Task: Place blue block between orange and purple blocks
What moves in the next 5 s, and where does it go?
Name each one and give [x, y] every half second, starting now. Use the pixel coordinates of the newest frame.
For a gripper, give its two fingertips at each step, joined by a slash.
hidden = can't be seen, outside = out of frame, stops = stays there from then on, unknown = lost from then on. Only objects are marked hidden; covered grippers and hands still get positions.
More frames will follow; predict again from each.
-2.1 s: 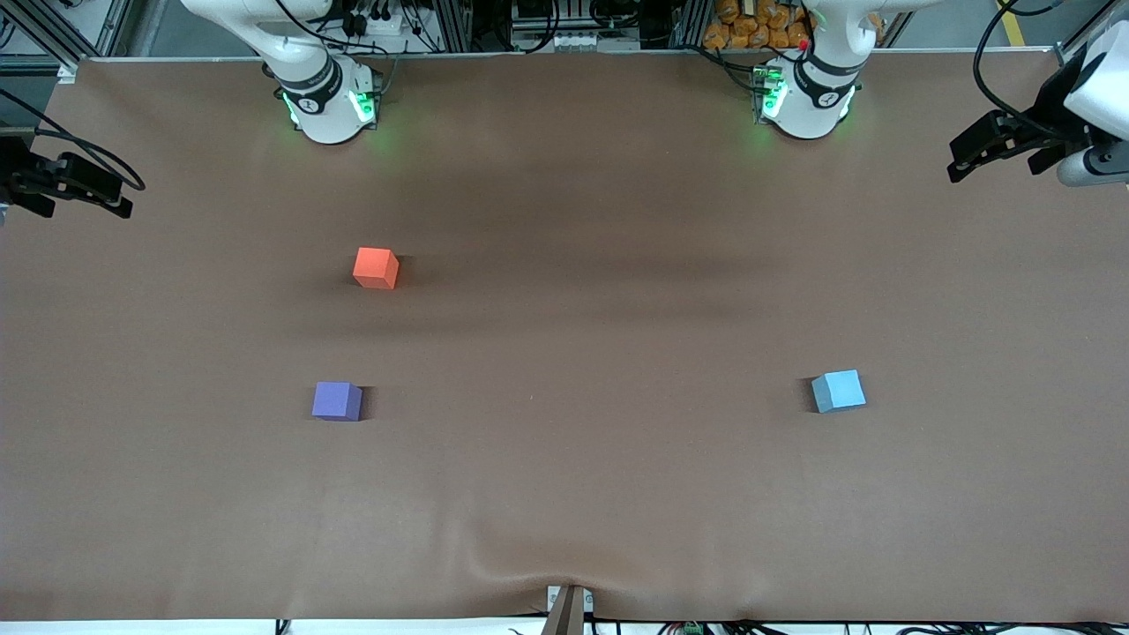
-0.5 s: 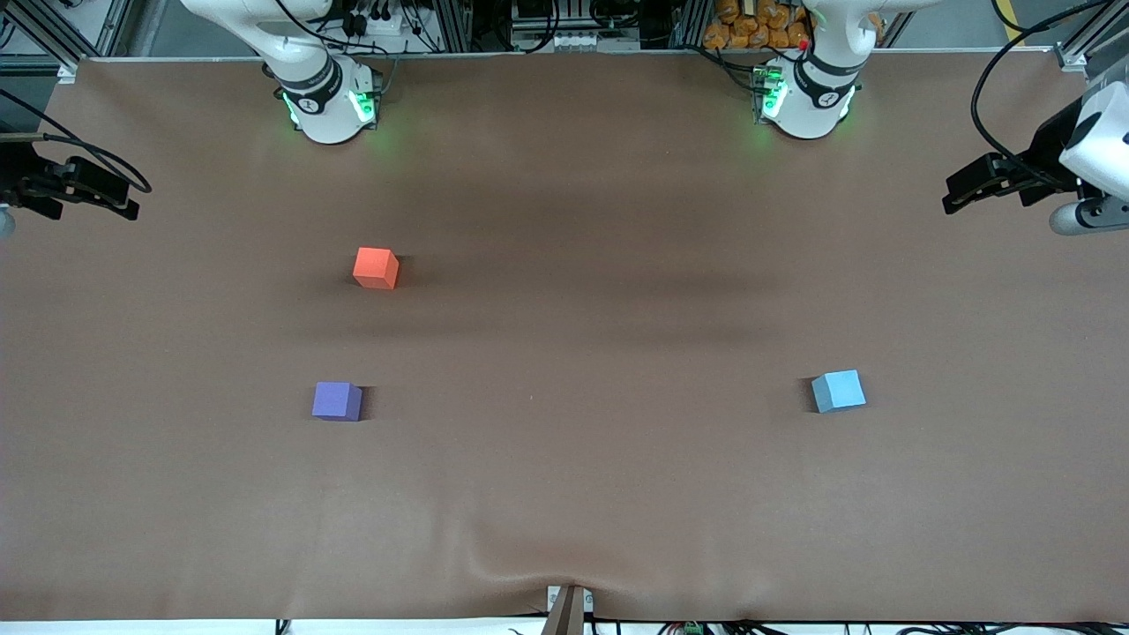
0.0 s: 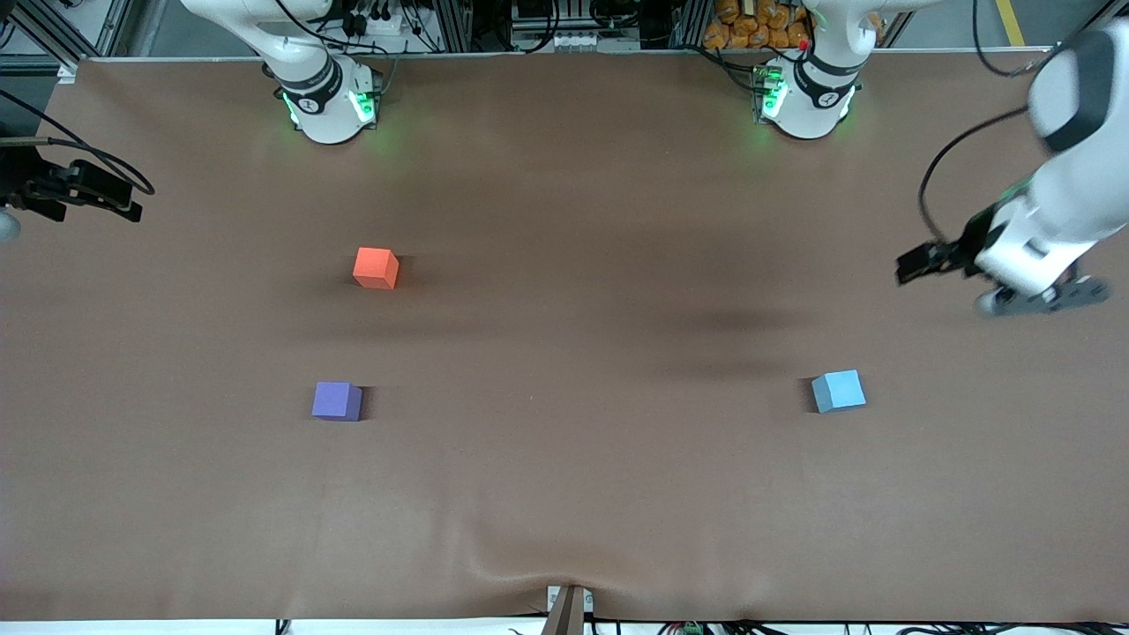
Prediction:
light blue block: [838, 390] [838, 390] [838, 390] [838, 390] [838, 390] [838, 390] [830, 389] [814, 387] [798, 385] hidden hidden
robot's left gripper: [904, 277]/[965, 269] [865, 328]/[919, 322] [848, 350]/[899, 344] [839, 379]/[887, 371] [828, 391]/[873, 382] [824, 392]/[869, 384] [823, 393]/[866, 384] [827, 394]/[853, 389] [804, 387]/[832, 385] [688, 363]/[715, 363] [574, 336]/[600, 339]
robot's right gripper: [67, 215]/[137, 215] [73, 219]/[142, 219] [86, 227]/[153, 227] [91, 229]/[158, 228] [97, 232]/[163, 232] [97, 233]/[163, 232] [96, 233]/[163, 232] [97, 233]/[163, 233] [99, 234]/[164, 234] [117, 235]/[178, 235] [138, 243]/[195, 248]

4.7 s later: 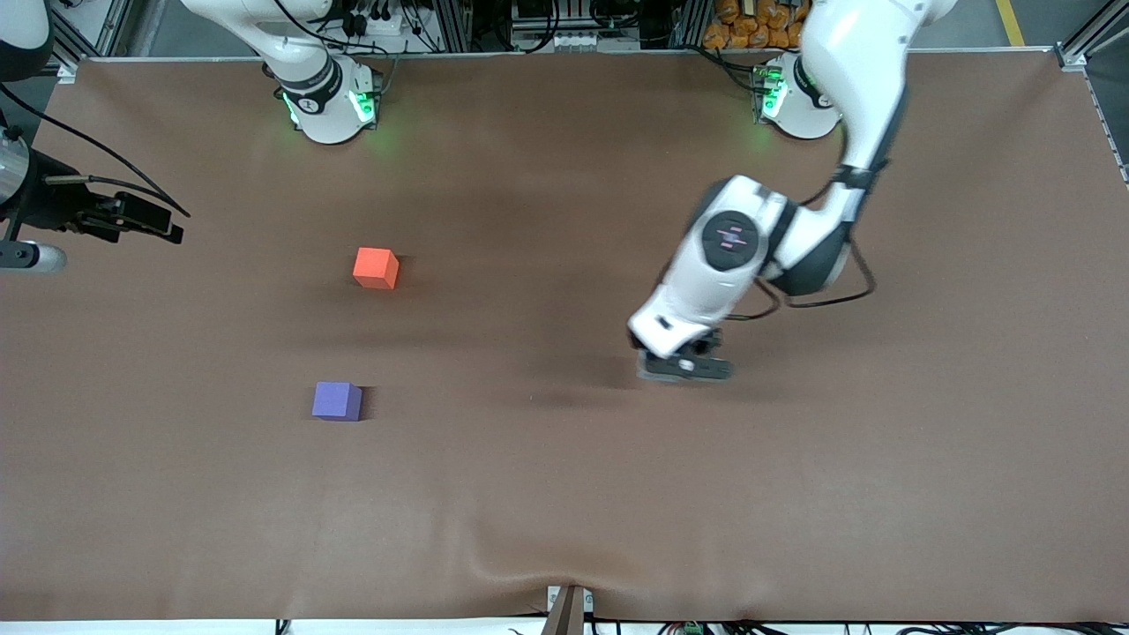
robot's left gripper: [648, 354]/[675, 356] [548, 330]/[574, 332] [519, 328]/[543, 328] [508, 326]/[550, 326] [555, 348]/[609, 342] [714, 362]/[776, 350] [860, 354]/[929, 338] [951, 332]/[1022, 314] [955, 272]/[1027, 258] [926, 241]/[997, 230] [925, 240]/[996, 230]
robot's right gripper: [121, 236]/[179, 237] [163, 250]/[219, 257] [266, 292]/[313, 316] [357, 316]/[395, 350] [404, 326]/[439, 360] [447, 315]/[477, 352] [487, 309]/[506, 351] [507, 314]/[523, 355] [517, 309]/[532, 350] [522, 312]/[536, 351] [518, 327]/[532, 352]

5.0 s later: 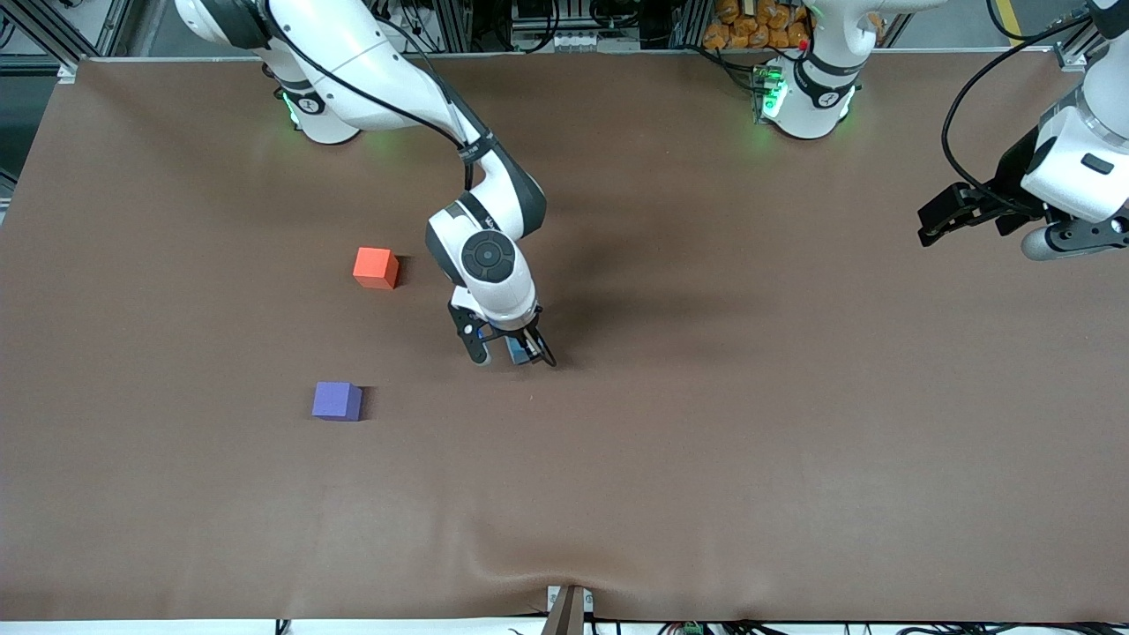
light blue block: [520, 340] [429, 334] [383, 329] [363, 325] [348, 322] [357, 325] stops
robot's left gripper: [924, 240]/[995, 230] [921, 235]/[992, 225] [922, 231]/[994, 223] [927, 228]/[1000, 221] [936, 230]/[1010, 221] [956, 240]/[1029, 232] [955, 246]/[1028, 240] [955, 247]/[1029, 241] [954, 248]/[1029, 242] [960, 242]/[1036, 237] [958, 214]/[1034, 210]
robot's right gripper: [519, 327]/[533, 352] [439, 321]/[462, 342] [352, 306]/[382, 316] [322, 317]/[351, 317] [331, 319]/[359, 317] [343, 322]/[370, 322] [332, 324]/[375, 323] [274, 324]/[321, 327] [183, 296]/[236, 298] [102, 253]/[167, 254] [73, 210]/[143, 209]

